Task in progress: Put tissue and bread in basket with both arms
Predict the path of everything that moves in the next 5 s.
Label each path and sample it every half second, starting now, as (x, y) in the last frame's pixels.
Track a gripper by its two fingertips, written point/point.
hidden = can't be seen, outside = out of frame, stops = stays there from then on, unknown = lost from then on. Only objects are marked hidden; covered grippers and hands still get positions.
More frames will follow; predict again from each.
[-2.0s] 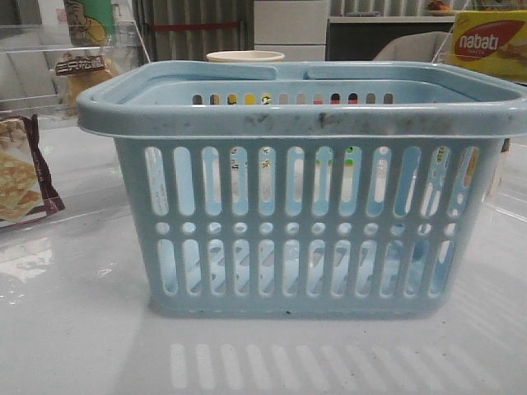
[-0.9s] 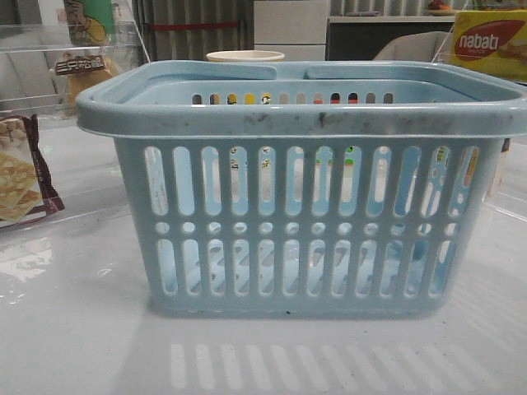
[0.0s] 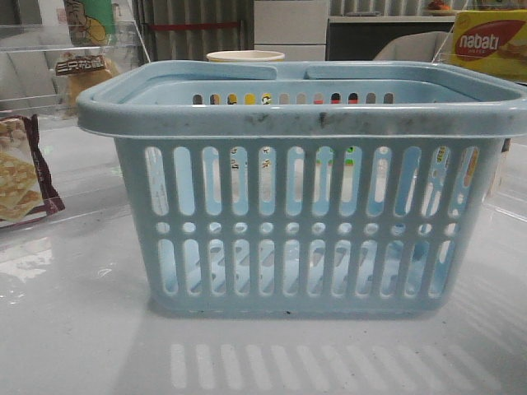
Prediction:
black tissue pack: hidden hidden hidden hidden hidden hidden (355, 26) (337, 112) (393, 260) (380, 268) (380, 268)
right gripper: outside outside outside outside outside outside (338, 26)/(377, 23) (308, 67)/(347, 66) outside outside outside

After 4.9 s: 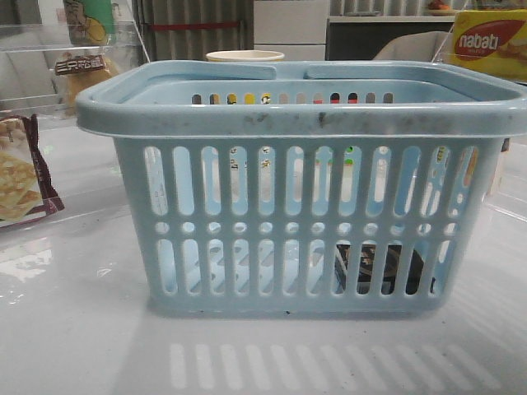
wrapped bread: (86, 81) (86, 81) (86, 81) (84, 79) (77, 73) (140, 91) (220, 115) (280, 148) (264, 211) stops
left gripper: outside outside outside (29, 62)/(88, 71) (51, 73)/(86, 80) (113, 78)/(146, 87) (185, 81)/(222, 92) (242, 83)/(282, 96) outside outside outside

